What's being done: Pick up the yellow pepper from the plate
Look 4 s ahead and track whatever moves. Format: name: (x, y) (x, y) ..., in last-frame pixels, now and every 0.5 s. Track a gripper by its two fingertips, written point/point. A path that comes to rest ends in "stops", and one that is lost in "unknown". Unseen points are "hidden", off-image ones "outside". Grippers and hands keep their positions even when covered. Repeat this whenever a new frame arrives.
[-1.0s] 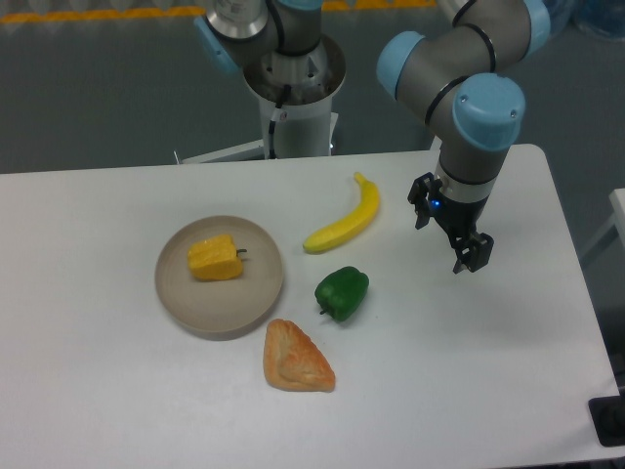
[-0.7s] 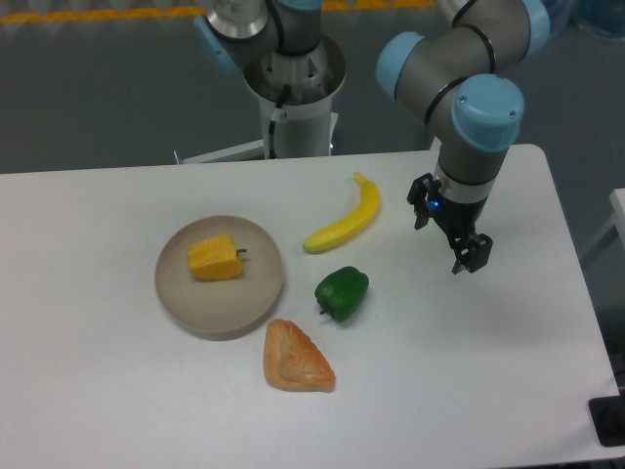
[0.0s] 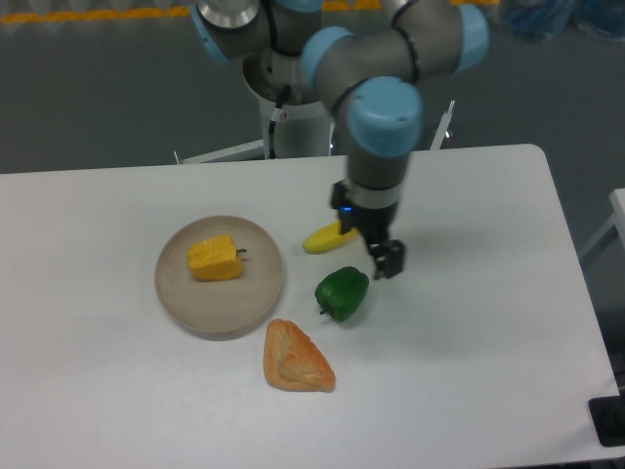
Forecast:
yellow bell pepper: (216, 258) (216, 258) (216, 258) (216, 258) (221, 261) (255, 266) (323, 266) (392, 266) (431, 266)
gripper: (380, 273)/(348, 233) (276, 274)/(249, 233) (238, 269)/(215, 229) (226, 278)/(202, 240) (217, 270)/(207, 254) (255, 271)/(244, 258) (344, 263)/(329, 252) (428, 267)/(416, 256) (443, 269)/(432, 257)

